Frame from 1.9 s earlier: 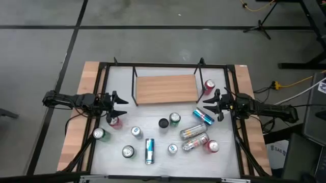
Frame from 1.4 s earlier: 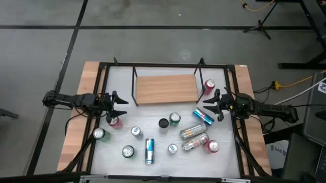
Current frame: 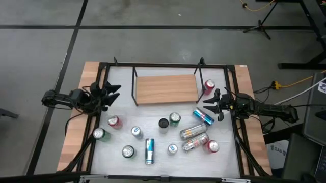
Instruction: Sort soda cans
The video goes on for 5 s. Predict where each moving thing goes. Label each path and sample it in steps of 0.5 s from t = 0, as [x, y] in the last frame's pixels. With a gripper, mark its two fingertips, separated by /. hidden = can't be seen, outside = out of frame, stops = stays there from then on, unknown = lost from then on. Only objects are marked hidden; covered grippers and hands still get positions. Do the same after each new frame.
robot's left gripper: [122, 86]/[121, 93] [131, 87]/[131, 93] [136, 95]/[140, 100] [130, 113]/[137, 117] [130, 122]/[137, 126] [132, 125]/[140, 130] [133, 128]/[140, 134] [134, 129]/[141, 135] [138, 127]/[142, 133] [148, 108]/[151, 115] [148, 80]/[150, 87]

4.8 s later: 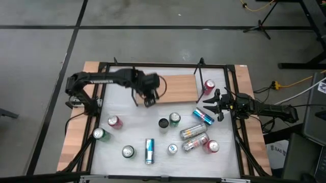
robot's left gripper: [150, 90]/[153, 97] [143, 71]/[146, 77] [141, 68]/[144, 74] [139, 72]/[142, 77] [140, 73]/[143, 78] [140, 72]/[143, 78] [139, 71]/[143, 79] [139, 71]/[144, 79] [143, 62]/[148, 70] [152, 63]/[156, 72] [155, 66]/[159, 76]
robot's right gripper: [203, 106]/[203, 102] [203, 106]/[203, 102] [203, 106]/[203, 102] [203, 106]/[203, 102] [203, 106]/[203, 102] [203, 106]/[203, 102] [203, 106]/[203, 102] [203, 106]/[203, 102] [204, 105]/[203, 101] [212, 99]/[211, 95] [215, 99]/[211, 90]

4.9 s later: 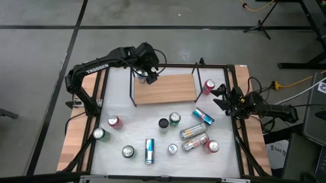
slim blue and silver can: [203, 116] [203, 116] [203, 116] [203, 116] [203, 116] [203, 116] [204, 116] [204, 116] [203, 116] [200, 112] [196, 106]
robot's right gripper: [213, 99]/[210, 91] [213, 99]/[211, 90] [204, 107]/[205, 100] [201, 112]/[206, 106] [200, 117]/[206, 111] [200, 121]/[206, 114] [201, 121]/[206, 115] [201, 120]/[206, 115] [200, 120]/[205, 115] [197, 116]/[201, 112] [191, 113]/[195, 108]

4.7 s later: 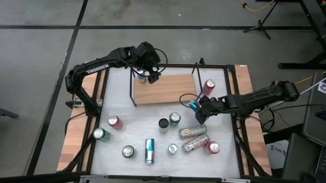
slim blue and silver can: [199, 109] [194, 104] [189, 98] [185, 88] [181, 82] [179, 81] stops
robot's left gripper: [157, 65]/[161, 74] [157, 65]/[161, 74] [157, 65]/[161, 74] [158, 65]/[162, 75] [167, 68]/[169, 78] [171, 69]/[174, 79] [176, 72]/[180, 82] [178, 70]/[182, 80] [178, 68]/[183, 78] [175, 68]/[180, 79] [173, 70]/[178, 80]
robot's right gripper: [195, 114]/[199, 109] [190, 111]/[193, 106] [185, 103]/[188, 97] [183, 92]/[188, 86] [177, 84]/[183, 78] [175, 83]/[181, 78] stops

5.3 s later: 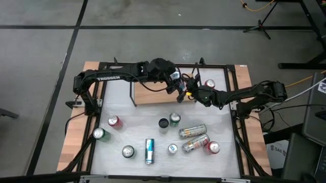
slim blue and silver can: [177, 80] [177, 80] [177, 80] [172, 77] [167, 72] [161, 68] [158, 69] [157, 71] stops
robot's left gripper: [174, 70]/[179, 80] [176, 72]/[179, 79] [176, 72]/[179, 79] [175, 71]/[178, 77] [168, 63]/[171, 69] [160, 57]/[163, 64] [157, 67]/[159, 73] [156, 67]/[158, 73] [155, 67]/[157, 74] stops

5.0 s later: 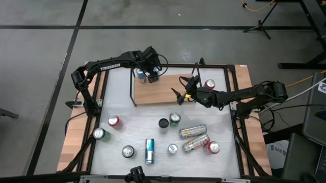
robot's left gripper: [154, 68]/[157, 75] [153, 68]/[156, 77] [153, 68]/[157, 76] [153, 65]/[157, 74] [151, 65]/[156, 74] [156, 77]/[158, 87] [162, 97]/[163, 109] [170, 118]/[170, 132] [174, 141]/[172, 155] stops

